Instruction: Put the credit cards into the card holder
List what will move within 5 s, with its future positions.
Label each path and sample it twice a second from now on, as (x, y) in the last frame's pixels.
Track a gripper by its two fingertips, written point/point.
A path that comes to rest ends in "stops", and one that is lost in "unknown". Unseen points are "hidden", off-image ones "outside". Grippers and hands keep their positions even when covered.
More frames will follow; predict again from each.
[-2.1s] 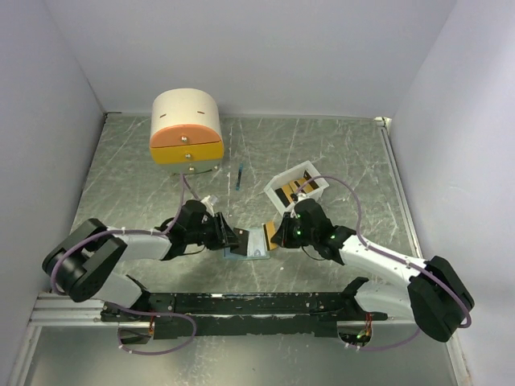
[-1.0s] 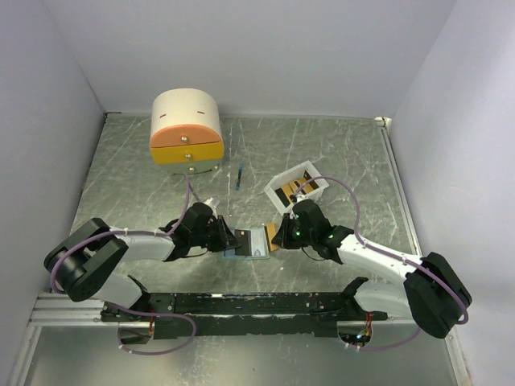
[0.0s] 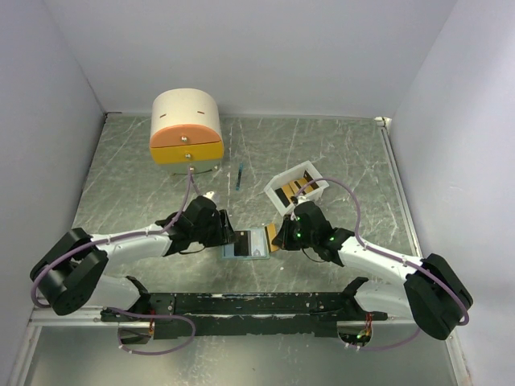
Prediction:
black credit card: (242, 243) (243, 243) (246, 243) (252, 243) (256, 243) (259, 244) stops
orange credit card with black stripe: (272, 238) (272, 238) (273, 239) (273, 239) (273, 238) (273, 235) (263, 235) (252, 235) (251, 238) stops
robot's left gripper: (226, 241)/(238, 239) (231, 240)/(242, 238) (236, 240)/(246, 237) (241, 242)/(252, 239) (248, 243)/(257, 241) (246, 243)/(257, 241) (230, 236)/(239, 235) (222, 244)/(230, 243) (223, 246)/(228, 245) (224, 245)/(226, 245) (227, 248)/(227, 248)
robot's right gripper: (273, 242)/(274, 242) (273, 242)/(274, 242) (273, 242)/(274, 242) (274, 243)/(274, 243) (274, 243)/(274, 243) (276, 239)/(277, 239) (263, 240)/(264, 240) (254, 239)/(254, 239) (252, 242)/(253, 242) (256, 243)/(257, 243) (256, 244)/(257, 244)

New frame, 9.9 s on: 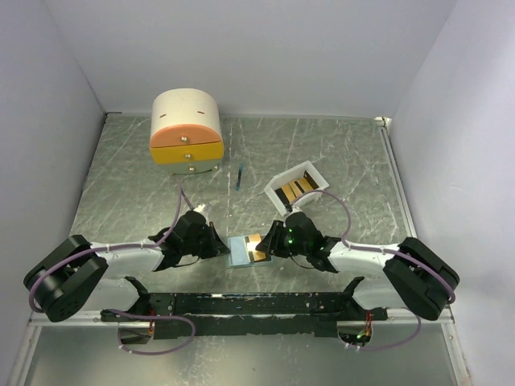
orange credit card with black stripe: (255, 249) (252, 249) (251, 250) (249, 250) (247, 250) stops
robot's left gripper: (228, 251)/(228, 251) (228, 251)/(228, 251) (229, 251)/(229, 251) (230, 252)/(230, 252) (230, 252)/(230, 252) (230, 252)/(230, 252) (229, 254)/(230, 254) (218, 252)/(230, 250) (216, 254)/(229, 252) (219, 253)/(232, 250) (226, 254)/(238, 251)
robot's right gripper: (257, 248)/(263, 249) (252, 250)/(258, 251) (252, 247)/(261, 248) (247, 248)/(256, 249) (243, 250)/(253, 250) (241, 250)/(251, 249) (241, 249)/(251, 248) (259, 236)/(270, 235) (270, 240)/(281, 238) (273, 240)/(278, 239) (274, 242)/(275, 242)

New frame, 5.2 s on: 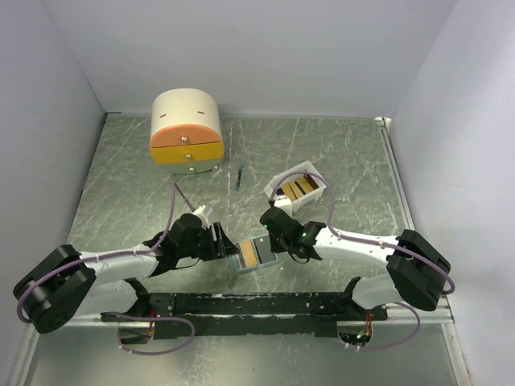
green card holder with clear sleeves: (256, 253) (258, 253) (259, 253) (252, 255) (242, 257) (244, 258) (246, 258) (251, 255) stops
black credit card: (266, 249) (268, 250) (265, 251) (259, 252) (252, 253) (254, 254) (255, 254) (255, 254) (253, 256) hidden hidden
orange credit card with black stripe: (247, 254) (251, 254) (250, 254) (243, 256) (234, 259) (235, 259) (237, 259) (241, 257) (242, 257) hidden hidden
robot's left gripper: (227, 253)/(239, 250) (233, 250)/(243, 247) (240, 245)/(248, 243) (238, 243)/(247, 243) (223, 241)/(236, 238) (209, 260)/(225, 255) (218, 259)/(231, 254) (232, 250)/(241, 246) (235, 248)/(243, 246) (240, 242)/(249, 241) (243, 244)/(247, 244)
robot's right gripper: (272, 242)/(273, 242) (271, 245)/(272, 245) (266, 245)/(267, 245) (260, 244)/(261, 244) (260, 244)/(261, 244) (260, 244)/(261, 244) (259, 245)/(260, 245) (258, 246)/(258, 246) (255, 248)/(256, 247) (259, 246)/(260, 246) (264, 245)/(264, 245)

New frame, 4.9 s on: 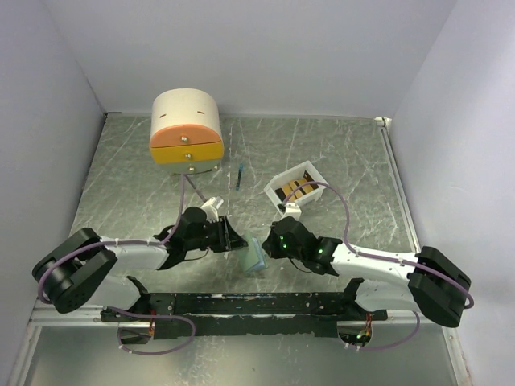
robot's left gripper: (242, 244)/(247, 243) (247, 248)/(250, 248) (248, 248)/(251, 248) (249, 250)/(252, 250) (250, 251)/(253, 251) (250, 251)/(253, 251) (250, 251)/(253, 251) (250, 252)/(253, 252) (250, 252)/(253, 252) (250, 252)/(253, 252) (246, 244)/(252, 244)

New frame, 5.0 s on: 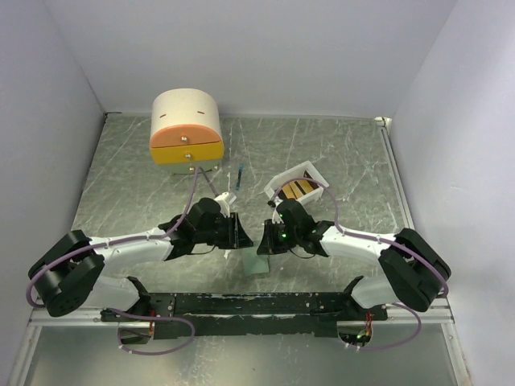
robot's left gripper: (246, 244)/(252, 244) (239, 259)/(244, 258) (252, 253)/(252, 253) (251, 257)/(251, 257) stops

